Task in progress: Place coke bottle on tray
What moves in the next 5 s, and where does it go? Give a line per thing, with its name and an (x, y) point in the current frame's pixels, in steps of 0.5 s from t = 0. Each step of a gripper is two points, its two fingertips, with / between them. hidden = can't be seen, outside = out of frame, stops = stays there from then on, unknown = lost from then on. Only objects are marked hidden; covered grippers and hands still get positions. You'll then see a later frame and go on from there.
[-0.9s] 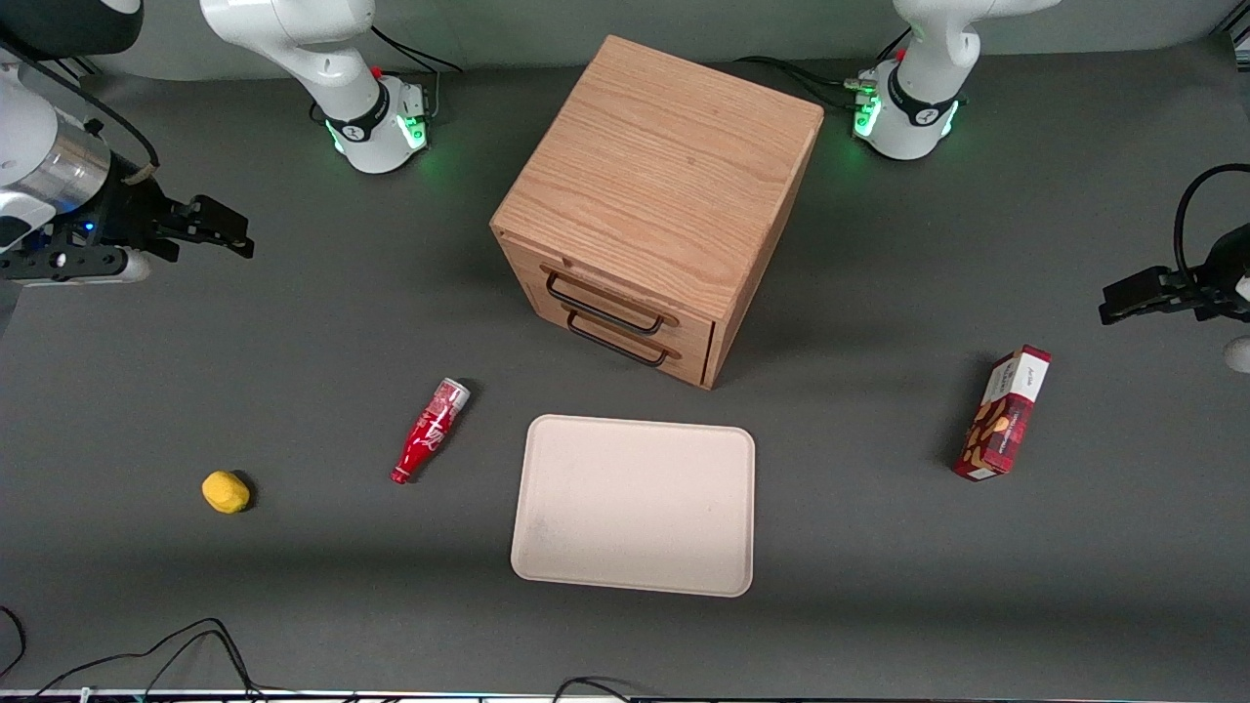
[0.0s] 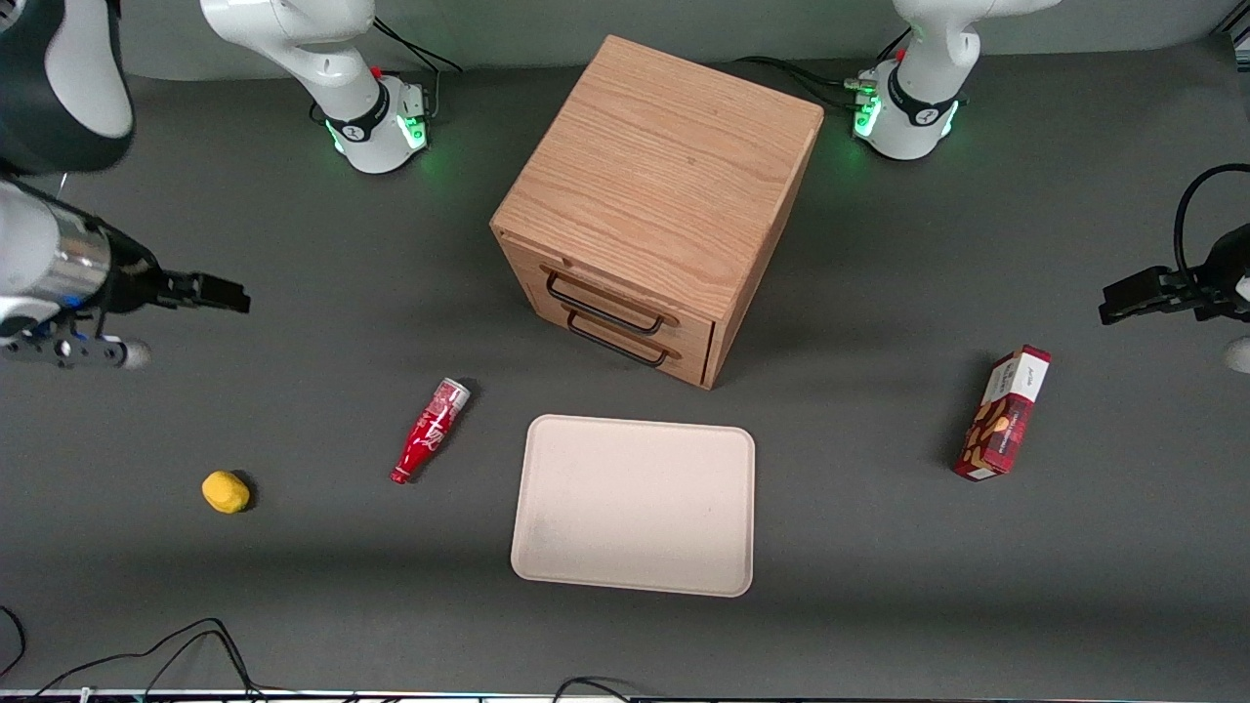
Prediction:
red coke bottle: (432, 430) (432, 430) (432, 430) (432, 430) (432, 430) (432, 430) (433, 431) (428, 433) (351, 390) (279, 338) (359, 387)
gripper: (179, 301)/(244, 305) (276, 365)/(332, 382) (362, 397)/(409, 422) (403, 414)/(445, 440) (412, 421)/(453, 447) (414, 422)/(453, 446) (423, 427)/(447, 442) (417, 429)/(441, 445) (345, 392)/(374, 408) (262, 330)/(298, 347) (366, 410)/(401, 422)

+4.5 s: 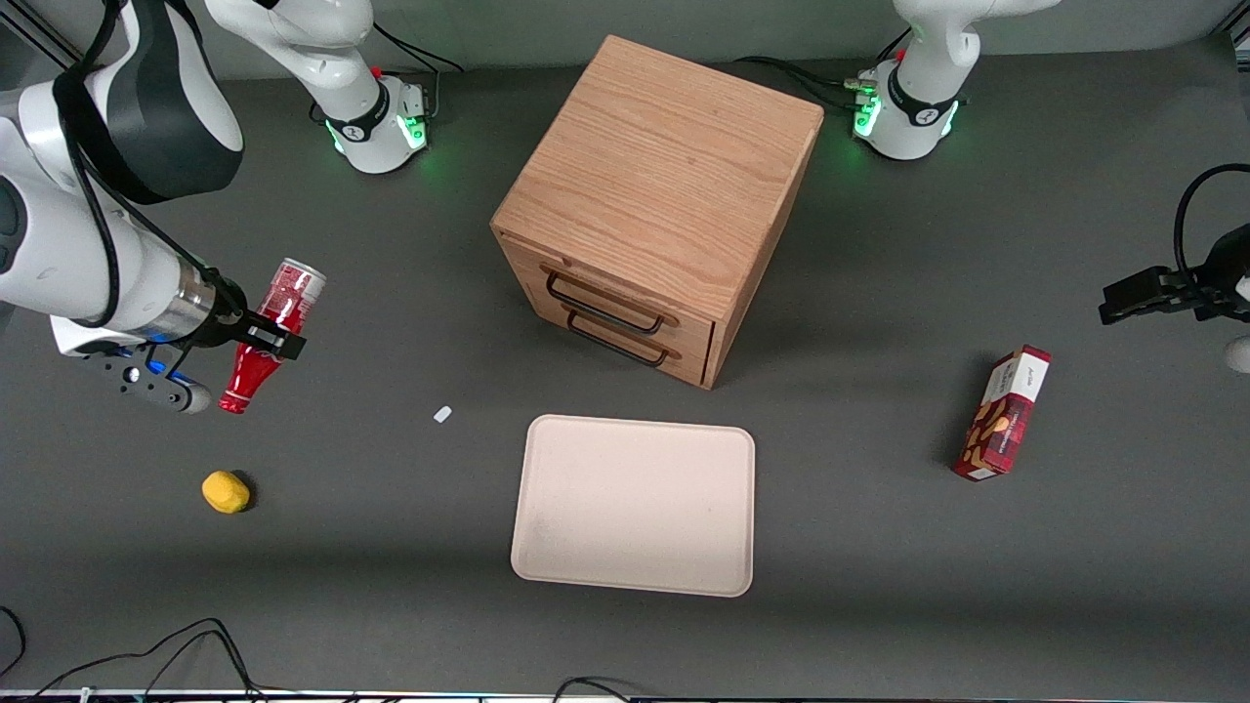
red coke bottle: (273, 334) (366, 391) (459, 449) (522, 485) (537, 488) stops
gripper: (262, 331)/(298, 348) (376, 417)/(411, 428) (483, 485)/(515, 493) (513, 489)/(545, 494) (527, 488)/(558, 492) (530, 486)/(560, 490) (520, 483)/(572, 490) (519, 484)/(572, 491) (510, 479)/(564, 487) (451, 443)/(509, 453) (271, 353)/(339, 355)

